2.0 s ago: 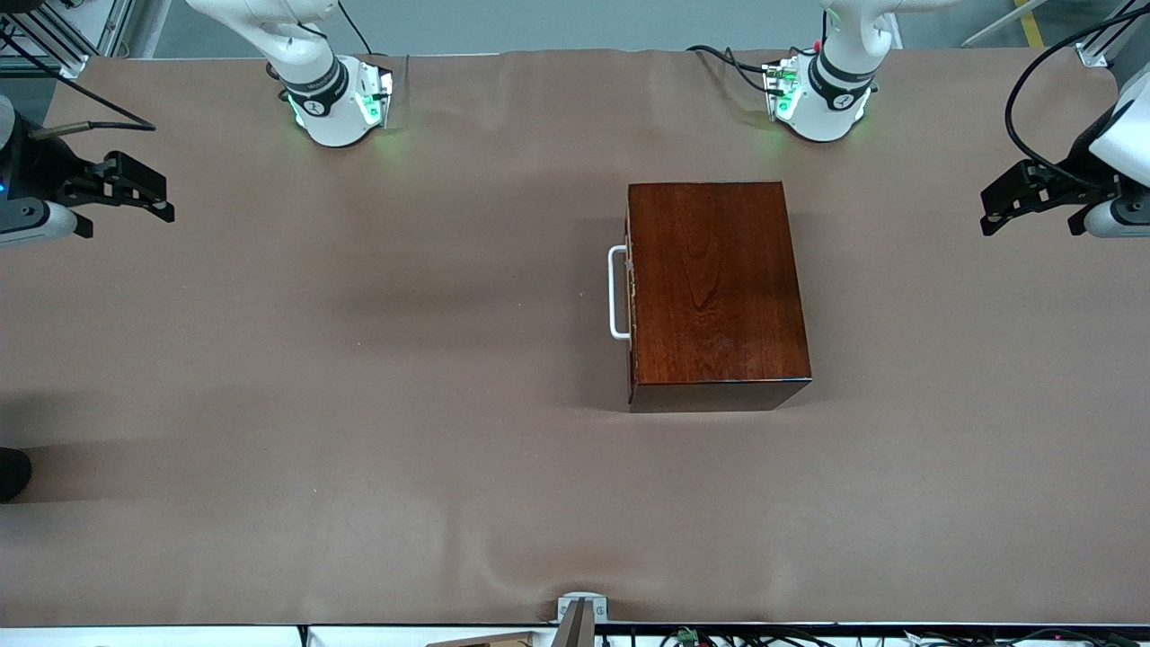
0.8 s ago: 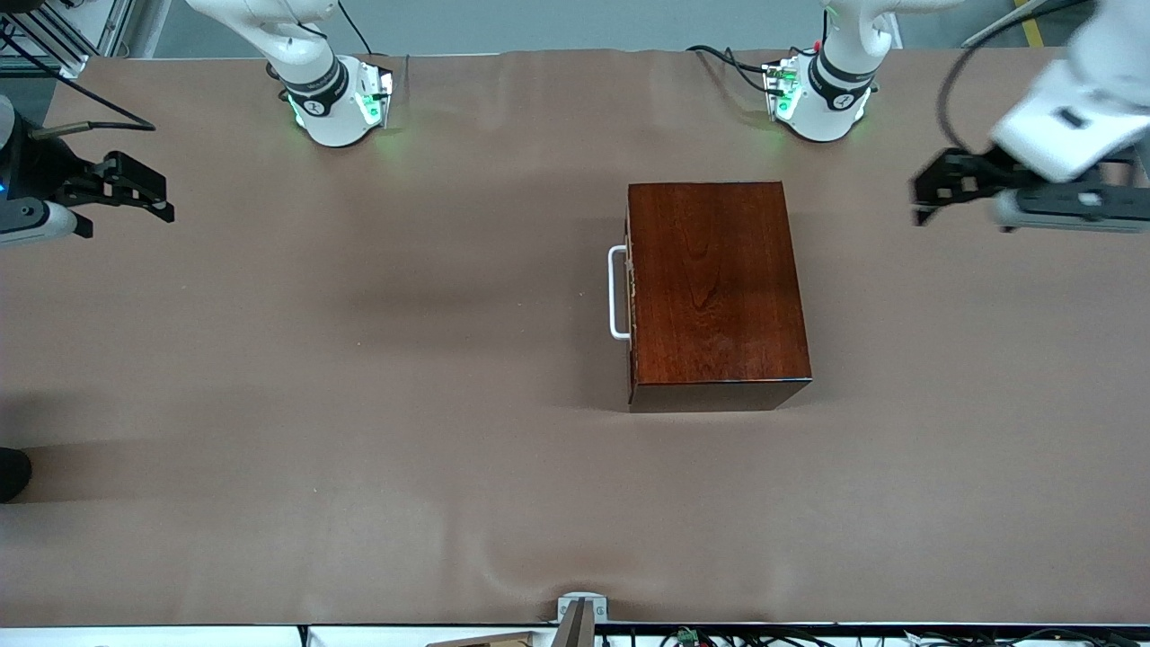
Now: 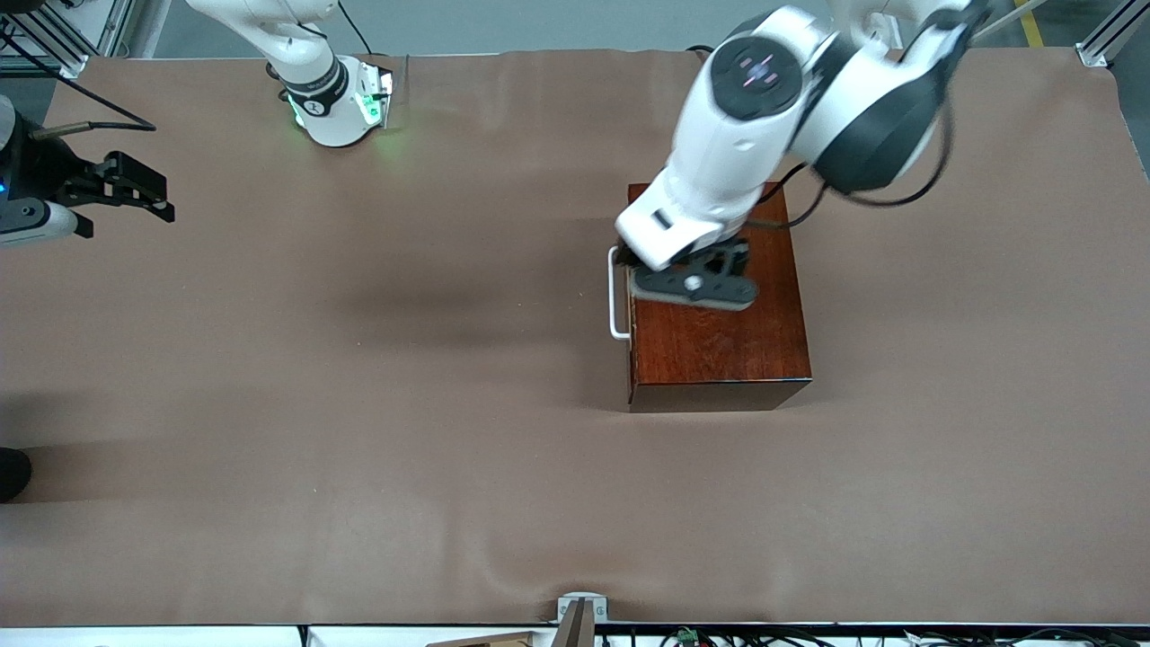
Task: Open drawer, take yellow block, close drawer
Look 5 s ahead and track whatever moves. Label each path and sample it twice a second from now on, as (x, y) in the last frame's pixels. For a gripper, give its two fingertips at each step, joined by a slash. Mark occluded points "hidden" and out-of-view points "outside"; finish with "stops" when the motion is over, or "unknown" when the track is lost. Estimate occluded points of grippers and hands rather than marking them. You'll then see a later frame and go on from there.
wooden drawer with white handle: (704, 295) (704, 295) (704, 295) (704, 295) (704, 295) (694, 295) (661, 295) (631, 296) (619, 297) stops
yellow block: hidden hidden hidden hidden hidden hidden (615, 277) (586, 277) (573, 278) stops
robot's left gripper: (637, 276)/(703, 284) (557, 300)/(615, 301) (557, 295)/(610, 293) (566, 297)/(615, 292) (568, 303)/(615, 296) (555, 313)/(602, 302) (521, 314)/(569, 301) (490, 314)/(539, 302) (479, 315)/(528, 303) (474, 319)/(527, 308) (544, 307)/(607, 288)
robot's right gripper: (97, 230)/(171, 216) (97, 230)/(172, 216) (99, 230)/(173, 215) (100, 230)/(174, 215) (100, 230)/(174, 215) (97, 231)/(171, 216) (94, 232)/(168, 218) (92, 232)/(166, 218) (91, 234)/(165, 221) (92, 249)/(163, 237) (110, 247)/(180, 243)

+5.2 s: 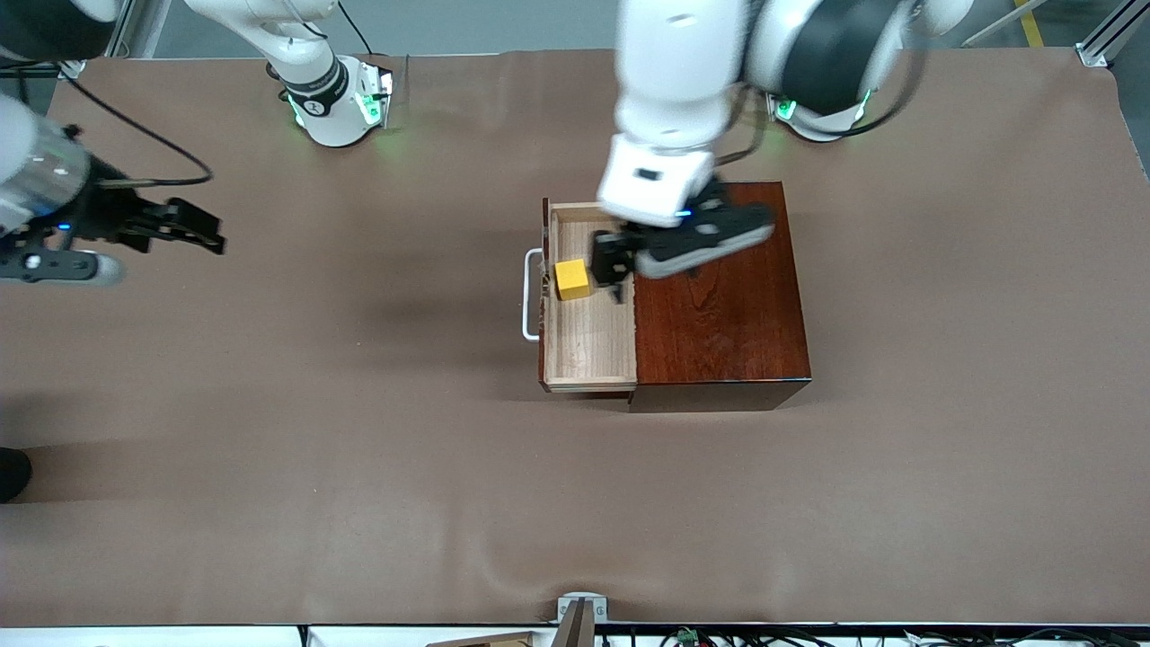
robot's left gripper: (617, 299)/(684, 276) (787, 289)/(862, 274) (988, 297)/(1064, 290) (971, 266)/(1045, 261) (958, 228)/(1034, 224) (953, 222)/(1033, 219) (954, 220)/(1036, 217) (943, 218)/(1025, 216) (902, 214)/(982, 217) (832, 217)/(908, 225) (784, 217)/(857, 226)
robot's right gripper: (153, 246)/(221, 247) (228, 243)/(292, 259) (300, 243)/(357, 271) (390, 247)/(437, 285) (448, 247)/(484, 293) (495, 239)/(523, 288) (540, 244)/(557, 295) (553, 248)/(566, 298) (565, 253)/(575, 303) (569, 249)/(579, 298) (572, 255)/(579, 289)

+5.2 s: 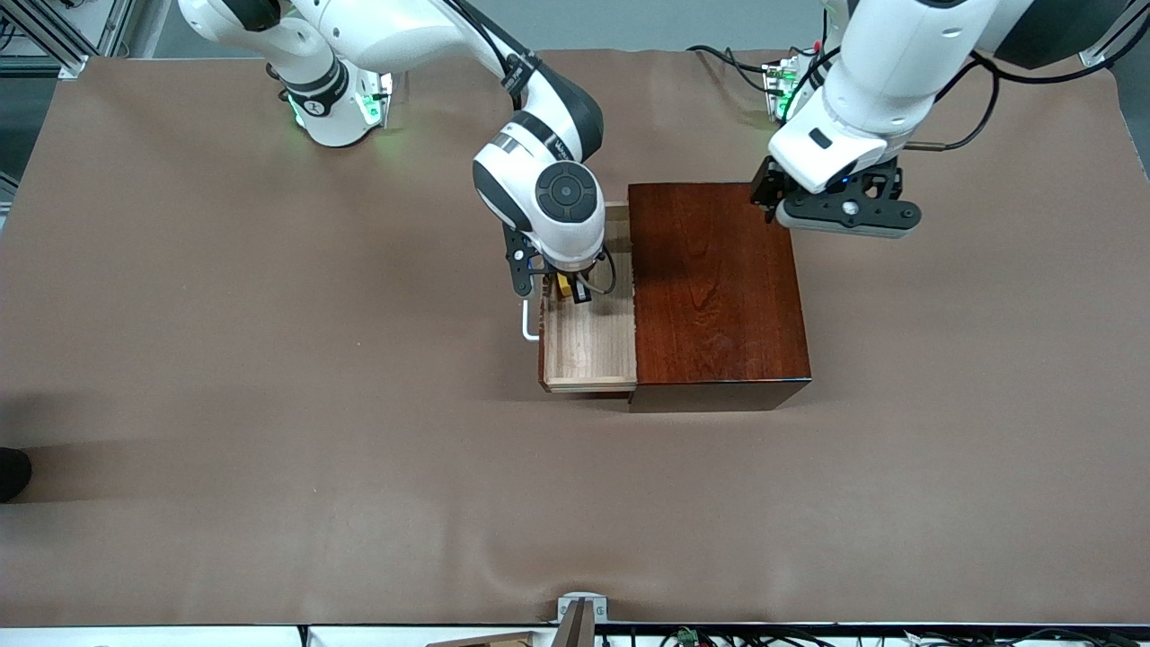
yellow block: (571, 279) (573, 286) (569, 295) (555, 299) (519, 313) (456, 333) (376, 353) (308, 364) (270, 370) (247, 370) (236, 365)
robot's left gripper: (769, 218)/(841, 226) (723, 226)/(793, 231) (678, 232)/(744, 234) (633, 238)/(697, 235) (607, 248)/(668, 243) (545, 252)/(602, 240) (486, 276)/(536, 256) (452, 297)/(496, 276) (463, 308)/(501, 281) (475, 313)/(509, 284) (486, 313)/(519, 282)
robot's right gripper: (572, 259)/(578, 288) (576, 266)/(582, 295) (576, 279)/(581, 310) (559, 276)/(565, 307) (519, 289)/(530, 320) (451, 313)/(470, 341) (357, 340)/(384, 363) (292, 356)/(322, 373) (260, 366)/(291, 377) (225, 363)/(256, 368) (223, 360)/(252, 362)

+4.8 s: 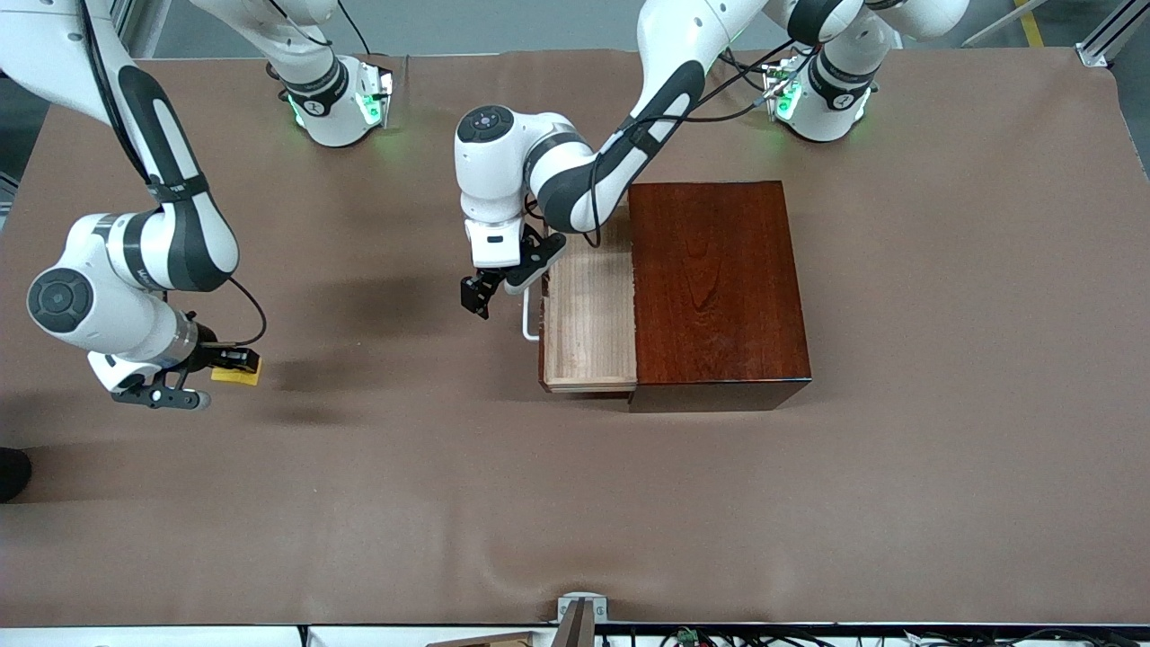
wooden drawer with white handle: (618, 297) (637, 295) (667, 295) (698, 295) stops
yellow block: (237, 368) (237, 362) (244, 358) (253, 354) stops
robot's left gripper: (482, 315)/(516, 284) (500, 315)/(532, 281) (548, 319)/(575, 279) (571, 320)/(595, 277) (580, 324)/(603, 280) (562, 330)/(592, 288) (587, 301)/(638, 265) (702, 286)/(763, 256) (824, 262)/(896, 244) (920, 256)/(997, 250) (951, 256)/(1030, 252)
robot's right gripper: (222, 364)/(251, 367) (220, 357)/(250, 358) (236, 351)/(263, 353) (239, 351)/(266, 353) (232, 352)/(277, 355) (222, 366)/(271, 366) (206, 364)/(261, 361) (183, 352)/(243, 350) (135, 328)/(200, 327) (116, 313)/(184, 313) (93, 279)/(160, 281)

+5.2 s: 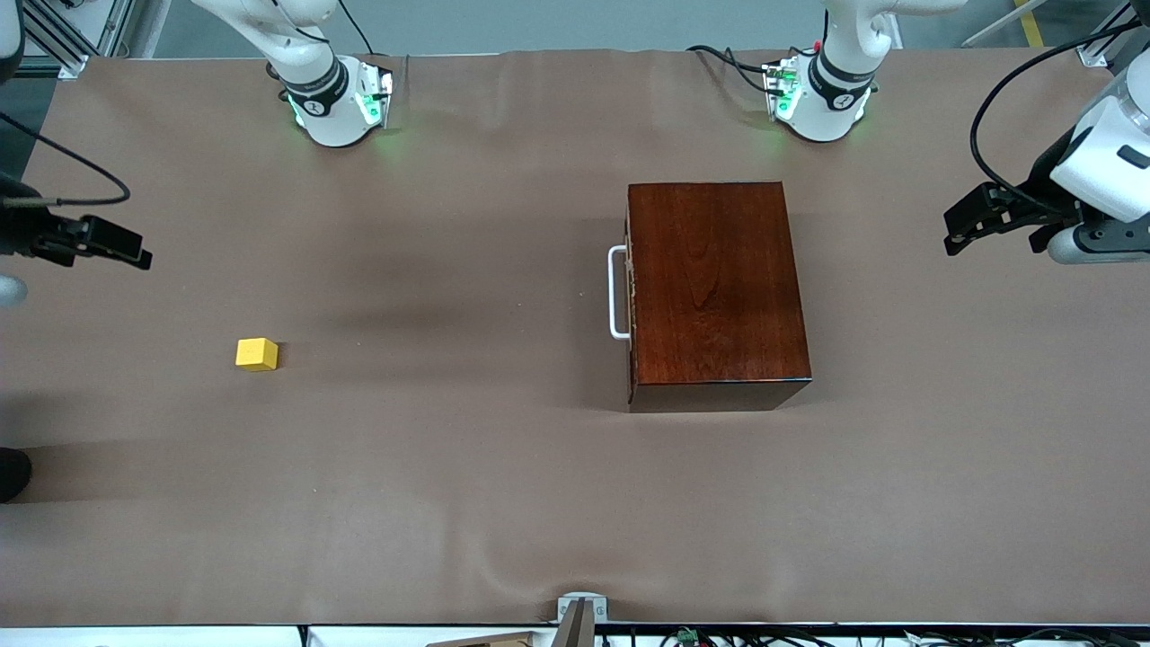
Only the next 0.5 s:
robot's right gripper: (78, 260)/(148, 263) (67, 225)/(142, 226)

